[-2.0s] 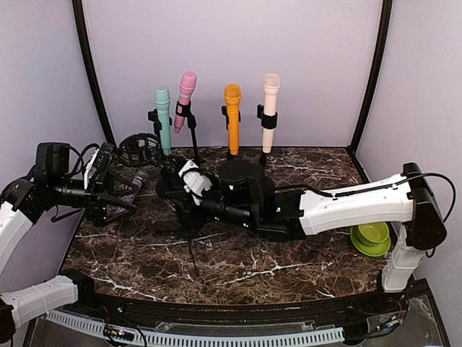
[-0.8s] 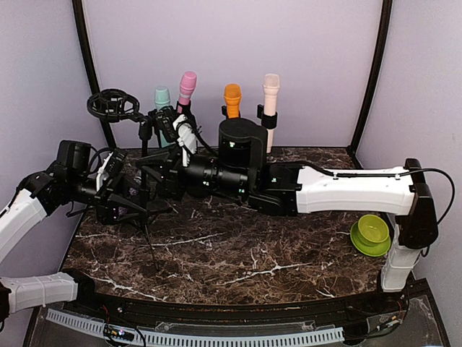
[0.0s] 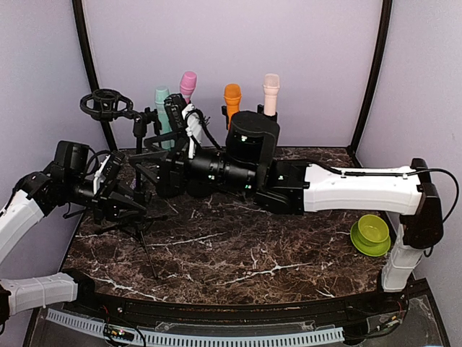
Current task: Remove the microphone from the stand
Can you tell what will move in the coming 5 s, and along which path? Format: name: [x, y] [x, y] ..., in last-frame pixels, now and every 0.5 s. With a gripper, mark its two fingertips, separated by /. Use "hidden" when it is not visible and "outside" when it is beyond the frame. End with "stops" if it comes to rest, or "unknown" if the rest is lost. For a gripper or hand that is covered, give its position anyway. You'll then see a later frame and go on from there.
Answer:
black tripod microphone stand with shock mount: [133, 168] [129, 160] [124, 153] stops
robot's left gripper: [147, 204]/[145, 210] [143, 183]/[140, 188] stops
robot's right gripper: [130, 162]/[144, 145] [151, 188]/[160, 170] [136, 185]/[143, 166] [138, 184]/[144, 170] [138, 181]/[142, 174] [137, 187]/[145, 173] [138, 190]/[148, 171] [138, 187]/[145, 172] [138, 179]/[145, 167] [136, 175]/[144, 161] [138, 178]/[143, 167]

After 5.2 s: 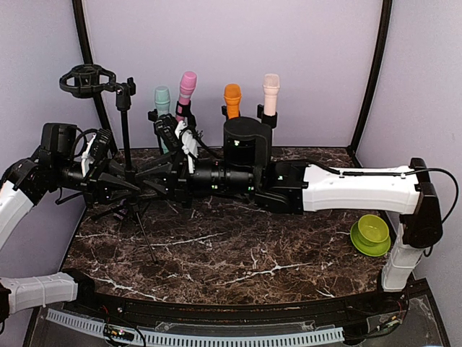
black tripod microphone stand with shock mount: [122, 150] [123, 148] [124, 146] [121, 143] [124, 144] [124, 147] [122, 151] [119, 160] [121, 163] [122, 155] [122, 153]
robot's left gripper: [141, 184]/[139, 190] [142, 185]/[140, 191] [144, 181]/[143, 187] [144, 172]/[142, 178] [144, 175]/[141, 180] [144, 179]/[141, 184] [144, 182]/[141, 187] [143, 192]/[141, 198] [143, 196]/[140, 202] [144, 188]/[141, 194] [143, 185]/[140, 190]
robot's right gripper: [138, 177]/[142, 170] [140, 176]/[142, 171] [146, 169]/[147, 168] [155, 166]/[162, 165] [142, 174]/[154, 149] [141, 178]/[148, 157] [138, 180]/[143, 167] [138, 193]/[145, 178] [139, 199]/[149, 177] [161, 202]/[171, 178] [143, 162]/[156, 142]

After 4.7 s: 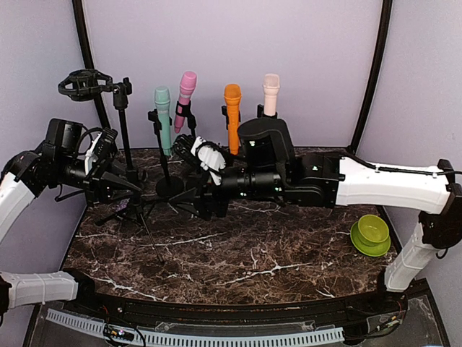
black tripod microphone stand with shock mount: [122, 152] [122, 154] [124, 155] [128, 163] [132, 160] [135, 156] stops
robot's left gripper: [143, 185]/[141, 190] [143, 186]/[140, 192] [143, 189]/[141, 195] [145, 182]/[137, 204] [142, 195]/[137, 209] [144, 196]/[139, 205] [145, 202]/[143, 205] stops
robot's right gripper: [171, 202]/[182, 177] [132, 159]/[143, 143] [126, 163]/[130, 156] [129, 161]/[130, 160] [135, 169]/[136, 168] [133, 162]/[134, 161] [136, 175]/[150, 152] [164, 175]/[182, 145] [152, 196]/[158, 179] [150, 193]/[154, 183] [148, 193]/[152, 183]

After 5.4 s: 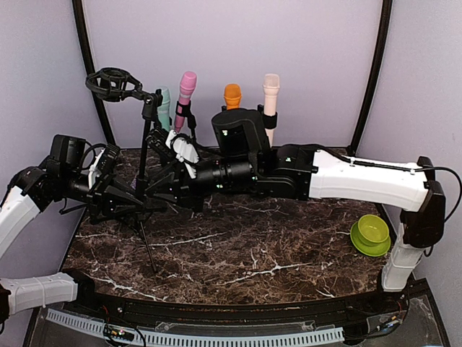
black tripod microphone stand with shock mount: [139, 155] [140, 152] [138, 151] [138, 151] [140, 146] [140, 145] [139, 145] [137, 146] [135, 149] stops
robot's left gripper: [144, 201]/[143, 205] [143, 198]/[142, 202] [145, 197]/[143, 202] [145, 197]/[143, 201] [146, 190]/[144, 194] [146, 189]/[144, 193] [146, 189]/[144, 193] [146, 191]/[144, 194] stops
robot's right gripper: [148, 192]/[150, 185] [150, 191]/[151, 185] [150, 190]/[149, 188] [155, 188]/[151, 193] [165, 156]/[173, 145] [156, 188]/[166, 167] [149, 181]/[157, 164] [149, 180]/[152, 172] [150, 181]/[152, 176] [152, 177]/[151, 177] [155, 170]/[153, 175]

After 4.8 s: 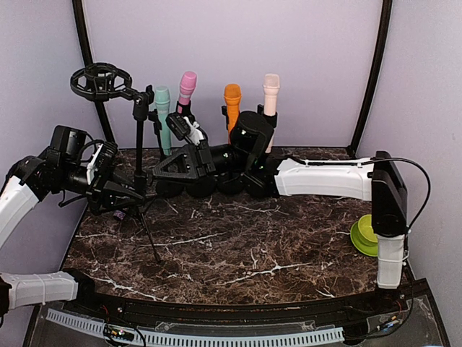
black tripod microphone stand with shock mount: [133, 147] [135, 147] [136, 147] [136, 147] [135, 147] [135, 149] [136, 152] [139, 155] [139, 154] [138, 151] [137, 148]
robot's right gripper: [155, 173]/[153, 176] [171, 155]/[179, 148] [149, 185]/[156, 167] [149, 186]/[154, 172] [147, 184]/[150, 175] [147, 183]/[151, 174] [148, 186]/[151, 179] [149, 192]/[151, 188] [150, 193]/[151, 193] [154, 185]/[152, 191] [170, 163]/[176, 157]

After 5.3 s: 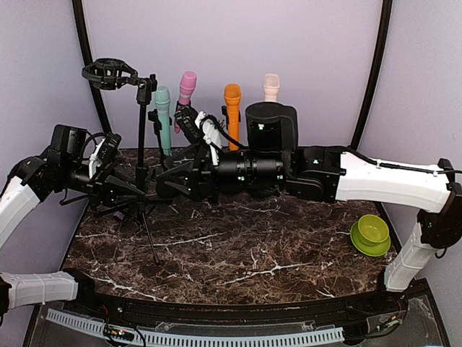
black tripod microphone stand with shock mount: [136, 147] [136, 147] [136, 148] [133, 150] [131, 147] [131, 147] [133, 147] [133, 147] [132, 148] [129, 148] [123, 147]
robot's right gripper: [159, 178]/[166, 163] [146, 182]/[152, 168] [150, 180]/[153, 172] [151, 180]/[154, 175] [150, 184]/[152, 184] [163, 168]/[173, 147] [143, 179]/[152, 156] [146, 177]/[149, 166] [144, 175]/[148, 167] [144, 169]/[149, 163] [147, 155]/[149, 154]

